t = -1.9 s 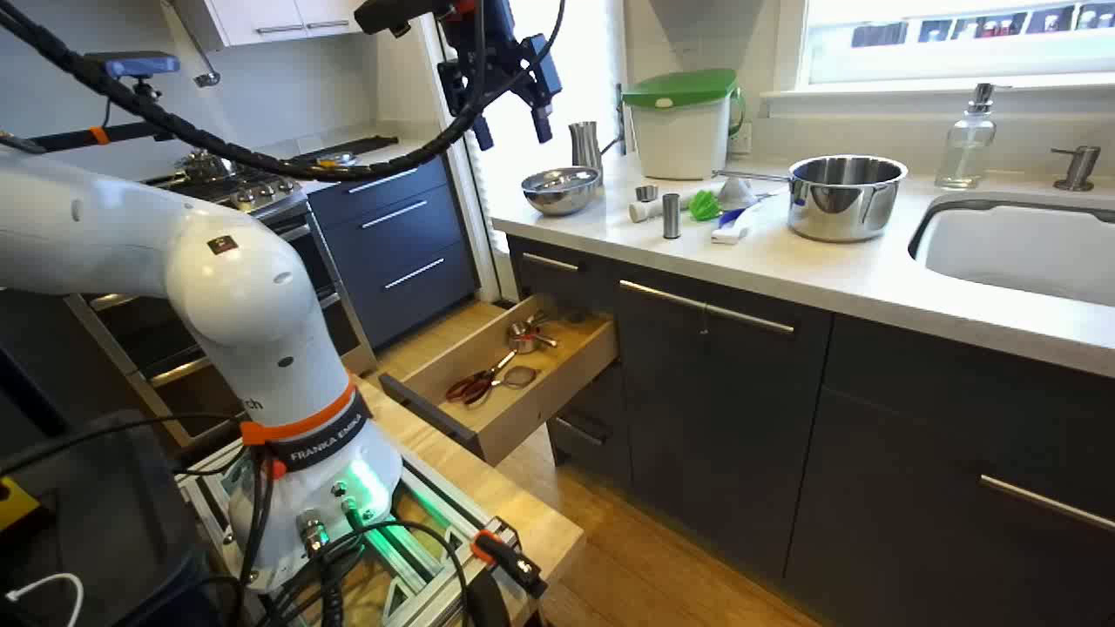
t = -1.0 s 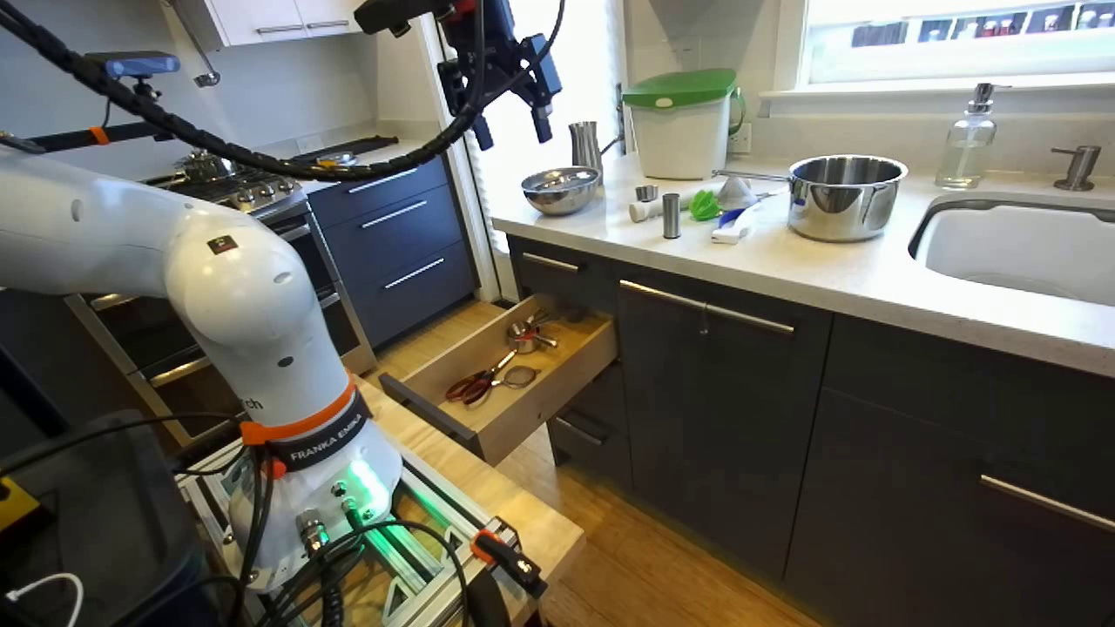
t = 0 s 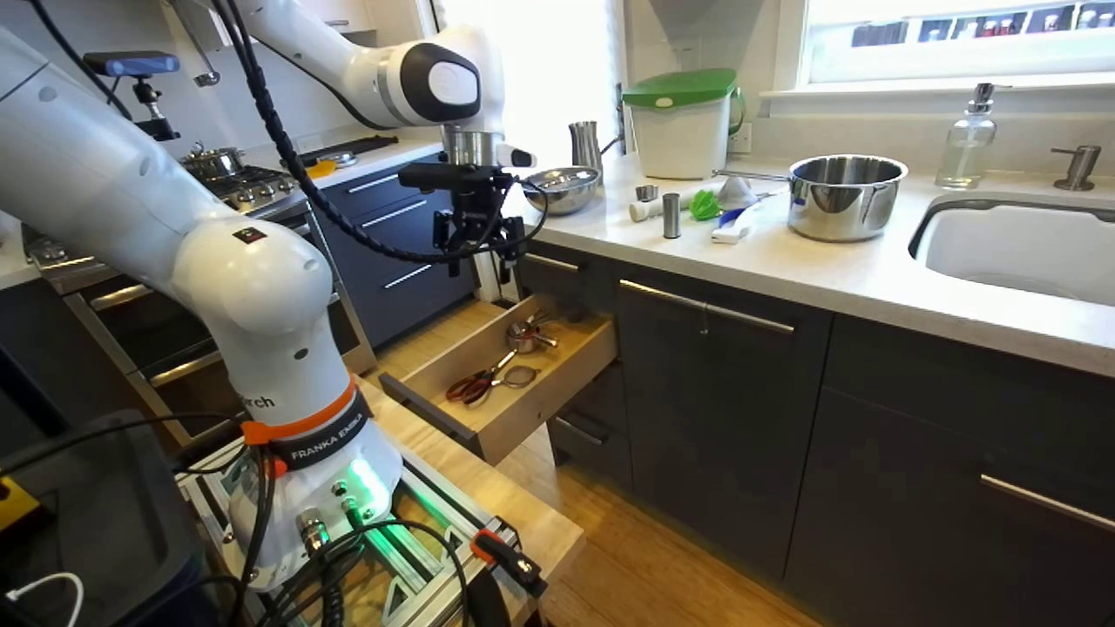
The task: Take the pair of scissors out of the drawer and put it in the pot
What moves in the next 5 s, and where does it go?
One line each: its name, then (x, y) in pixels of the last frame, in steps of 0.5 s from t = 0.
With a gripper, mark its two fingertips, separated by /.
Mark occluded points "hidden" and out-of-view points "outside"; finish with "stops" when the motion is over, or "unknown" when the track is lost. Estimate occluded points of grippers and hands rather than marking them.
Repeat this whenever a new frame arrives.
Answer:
gripper: (504, 283)/(457, 277) (511, 302)/(475, 297) (492, 359)/(460, 352) (499, 362)/(467, 356) (505, 361)/(474, 357) (498, 372)/(470, 368) (496, 367)/(467, 355) (495, 378)/(467, 361) (498, 386)/(473, 370) (502, 389)/(483, 378) (495, 391)/(478, 381)

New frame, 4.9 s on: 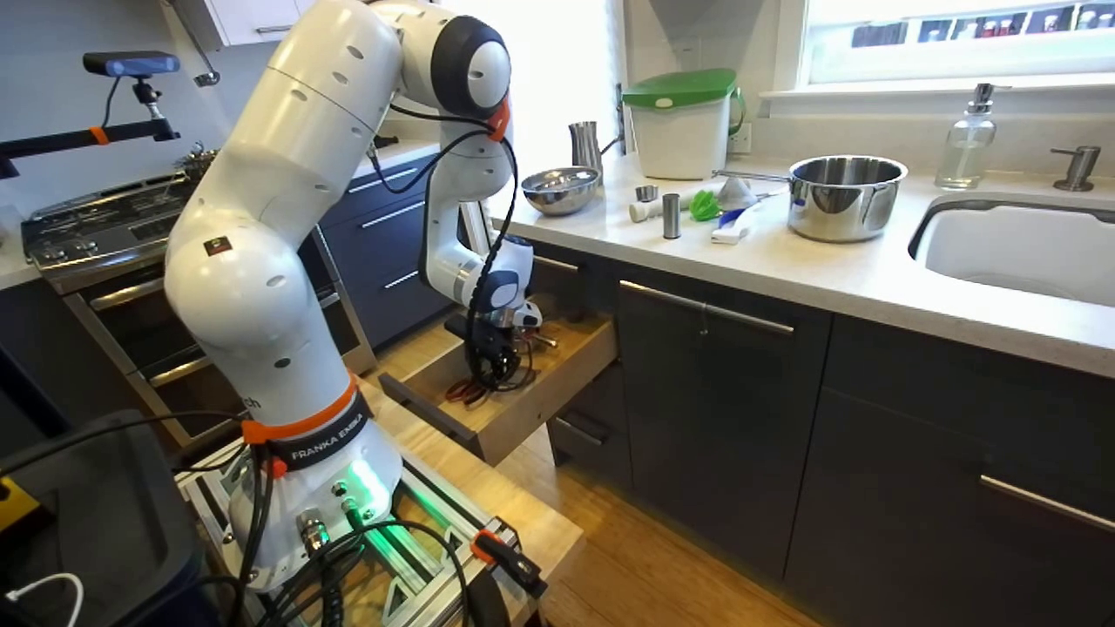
red and black scissors: (479, 380) (481, 383) (481, 385) (481, 385) (481, 385) (479, 382) (472, 377) (457, 372) (461, 385) (463, 394) (463, 394)
gripper: (496, 391)/(479, 380) (495, 394)/(481, 386) (502, 397)/(477, 384) (501, 398)/(479, 386) (498, 398)/(481, 390) (492, 395)/(481, 391) (486, 393)/(483, 392) (467, 378)/(463, 377) (447, 361)/(443, 360) (474, 371)/(452, 368) (505, 370)/(473, 367)

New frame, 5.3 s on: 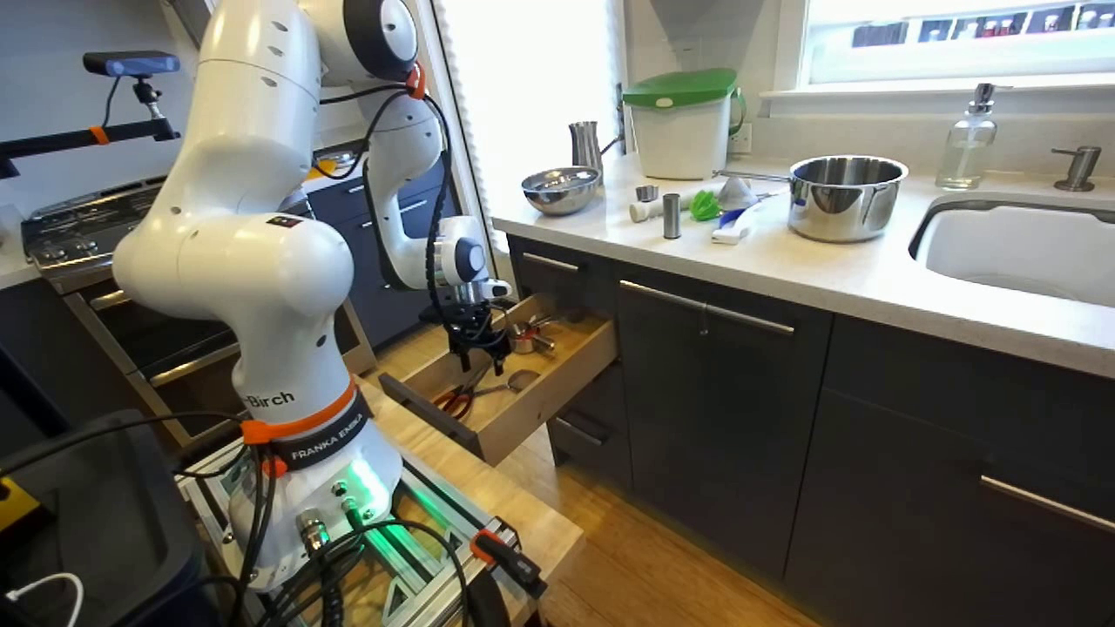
gripper: (501, 373)/(471, 370) (504, 371)/(473, 368) (495, 382)/(461, 376) (495, 393)/(463, 386) (506, 403)/(476, 400) (505, 392)/(479, 384) (491, 391)/(473, 376) (502, 389)/(488, 373) (506, 379)/(495, 367) (492, 385)/(481, 371) (499, 388)/(490, 375)

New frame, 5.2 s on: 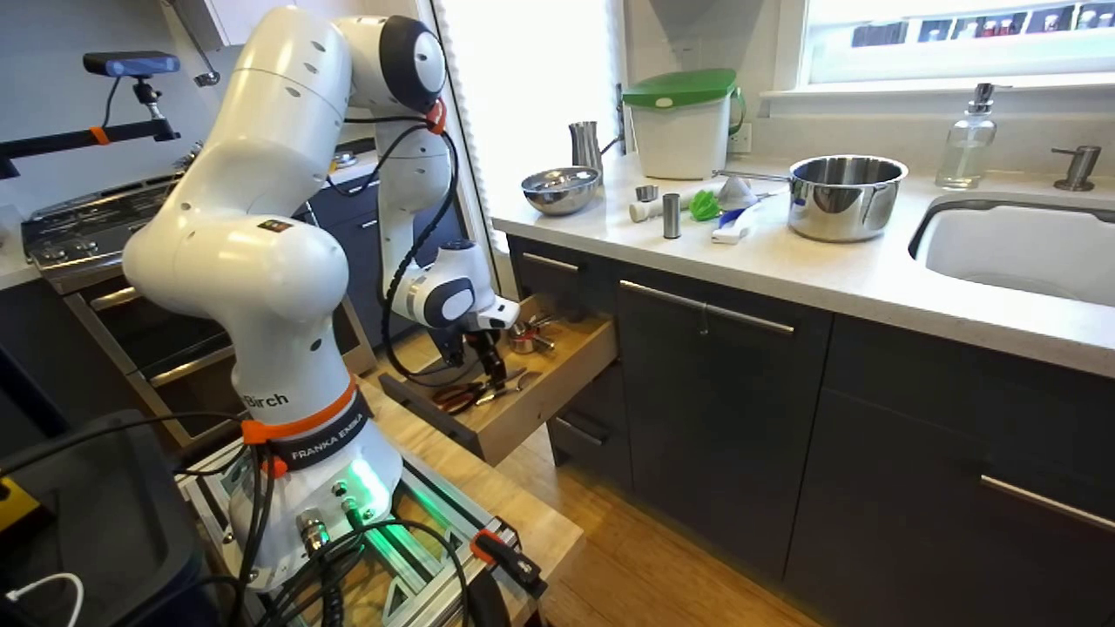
red and black scissors: (472, 392) (472, 392) (470, 390) (464, 382) (467, 372) (483, 361) (510, 330) (515, 315) (521, 297) (528, 270) (535, 239)
gripper: (502, 387)/(492, 374) (502, 387)/(492, 374) (498, 381)/(494, 375) (490, 378)/(485, 372) (493, 359)/(489, 354) (506, 348)/(502, 343) (529, 318)/(527, 312) (527, 299)/(526, 293) (532, 284)/(531, 277) (538, 244)/(538, 235) (536, 228)/(536, 219)

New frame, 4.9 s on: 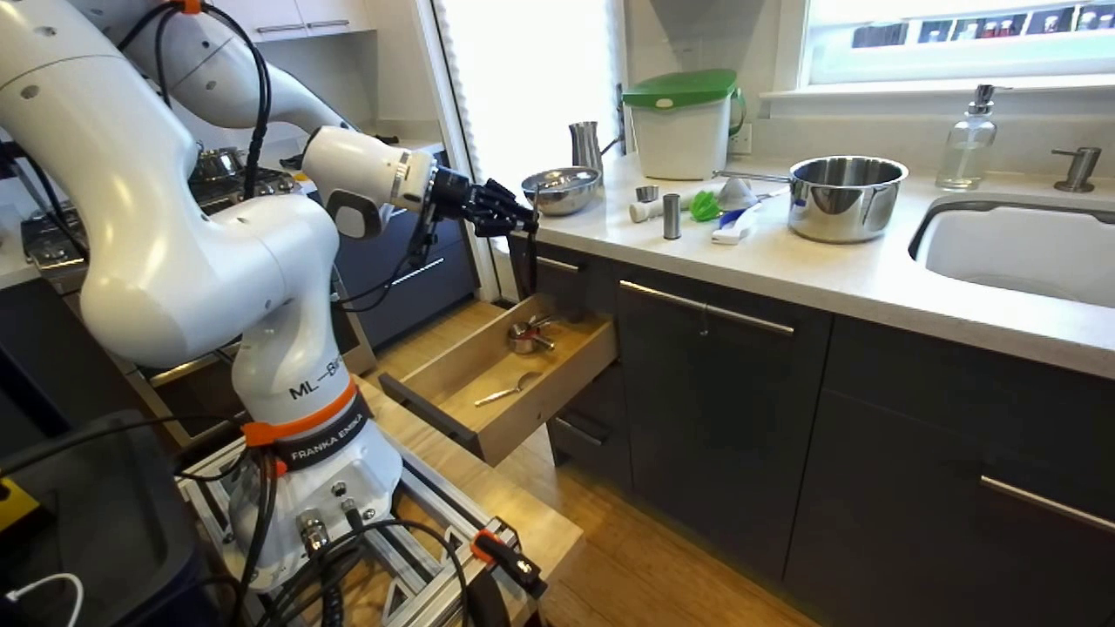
red and black scissors: (531, 249) (548, 210) (595, 143) (647, 76) (683, 89) (718, 129) (749, 163) (769, 134) (822, 107) (825, 98) (849, 84)
gripper: (536, 229)/(536, 221) (548, 192)/(548, 183) (600, 127)/(602, 114) (647, 63)/(649, 46) (678, 66)/(680, 50) (765, 158)/(768, 145) (766, 155)/(770, 142) (792, 111)/(794, 98) (854, 92)/(858, 78) (855, 85)/(859, 70) (851, 82)/(852, 68)

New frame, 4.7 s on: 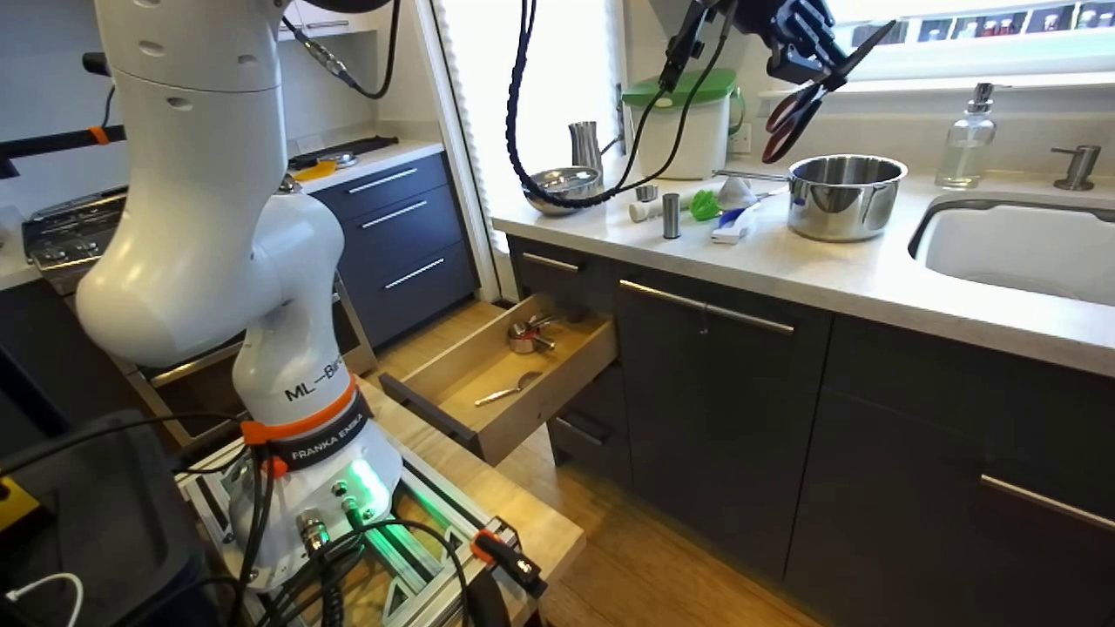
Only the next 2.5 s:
red and black scissors: (817, 99) (877, 70) (885, 67) (885, 81) (880, 121) (857, 172)
gripper: (844, 85)/(847, 71) (917, 51)/(916, 37) (925, 54)/(923, 40) (917, 57)/(913, 43) (911, 114)/(908, 100) (898, 147)/(892, 120)

